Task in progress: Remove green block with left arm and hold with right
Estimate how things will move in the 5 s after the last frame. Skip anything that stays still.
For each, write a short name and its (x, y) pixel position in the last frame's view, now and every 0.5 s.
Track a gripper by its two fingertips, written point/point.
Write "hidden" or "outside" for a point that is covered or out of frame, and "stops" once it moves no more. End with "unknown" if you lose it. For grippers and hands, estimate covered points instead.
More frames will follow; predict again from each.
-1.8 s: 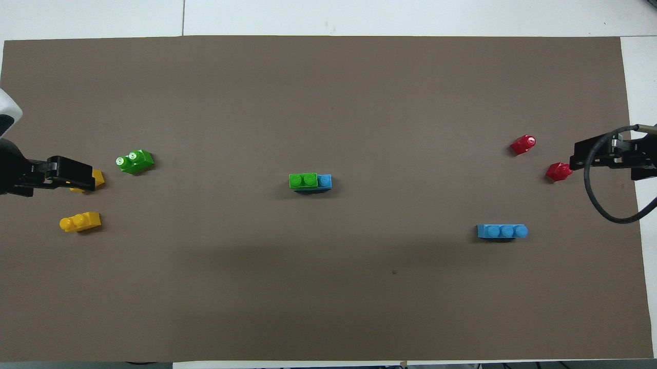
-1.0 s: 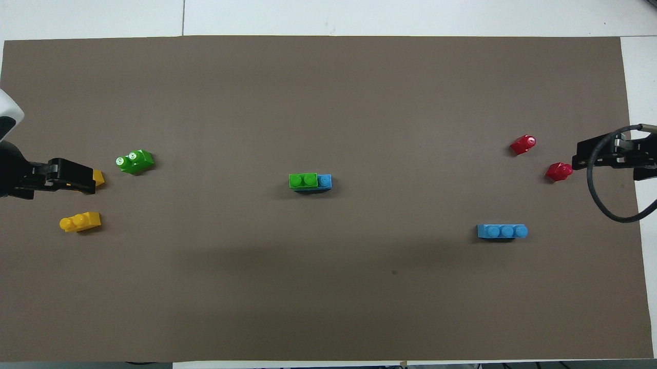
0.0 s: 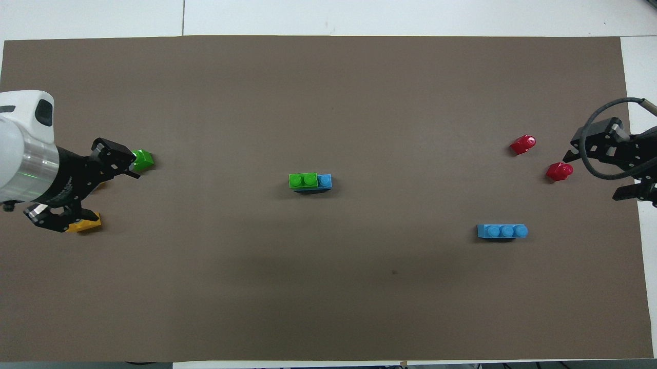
robot's left gripper: (135, 174)/(98, 214) (167, 164)/(156, 215) (240, 176)/(234, 223) (243, 163)/(245, 206) (258, 159)/(262, 199) (277, 169)/(283, 207) (282, 162)/(290, 198) (284, 158)/(293, 195) (286, 156)/(295, 192) (292, 161)/(300, 197) (292, 161)/(301, 197)
robot's right gripper: (614, 193)/(568, 158) (564, 214)/(539, 164) (485, 205)/(477, 156) (420, 194)/(417, 151) (392, 195)/(390, 154) (373, 200)/(370, 160) (354, 204)/(352, 165) (344, 206)/(342, 169) (339, 206)/(335, 169) (334, 201)/(330, 165) (328, 203)/(323, 168)

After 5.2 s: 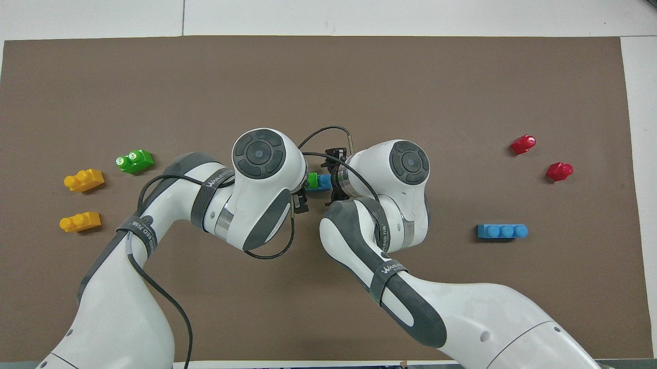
green two-stud brick: (304, 181) (304, 181) (304, 181) (305, 181) (307, 180) (307, 180) (304, 179) (257, 186) (168, 208) (123, 227) (115, 227)
long blue brick: (311, 183) (311, 183) (312, 183) (312, 182) (314, 182) (314, 181) (314, 181) (315, 181) (322, 167) (367, 151) (429, 146)
robot's left gripper: (292, 161)/(301, 197) (292, 162)/(300, 198) (292, 162)/(300, 198) (295, 164)/(303, 200) (298, 173)/(303, 198) (298, 175)/(301, 189) (296, 174)/(299, 188) (256, 177)/(257, 193) (157, 194)/(150, 210) (125, 214)/(111, 223) (122, 214)/(107, 217)
robot's right gripper: (328, 201)/(324, 166) (330, 200)/(326, 166) (329, 196)/(326, 169) (327, 188)/(326, 175) (329, 186)/(328, 173) (329, 187)/(328, 173) (330, 186)/(328, 173) (330, 186)/(329, 173) (332, 175)/(331, 162) (381, 153)/(378, 139) (443, 147)/(439, 133)

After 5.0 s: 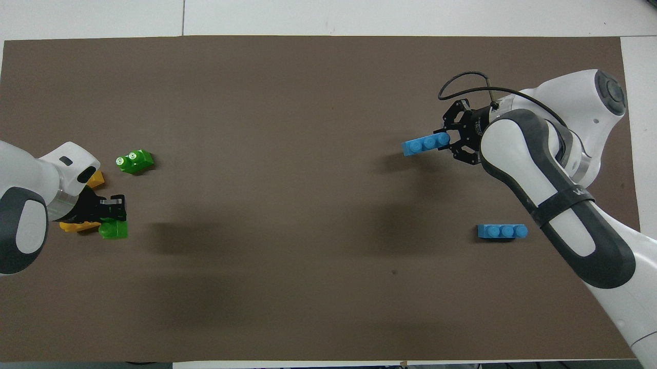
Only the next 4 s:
green two-stud brick: (113, 227) (135, 227) (137, 223) stops
long blue brick: (426, 145) (460, 155) (479, 166) stops
robot's left gripper: (120, 216)/(105, 219) (140, 217)/(126, 220) (143, 213)/(130, 217) (150, 211)/(125, 218) (142, 197)/(102, 209) (108, 187)/(61, 199) (65, 193)/(7, 203) (65, 192)/(7, 201) (75, 192)/(17, 200)
robot's right gripper: (439, 146)/(435, 133) (475, 159)/(472, 146) (492, 171)/(489, 158) (495, 173)/(493, 160) (497, 178)/(493, 155) (504, 176)/(499, 139) (529, 160)/(516, 119) (544, 158)/(511, 125) (600, 155)/(549, 141)

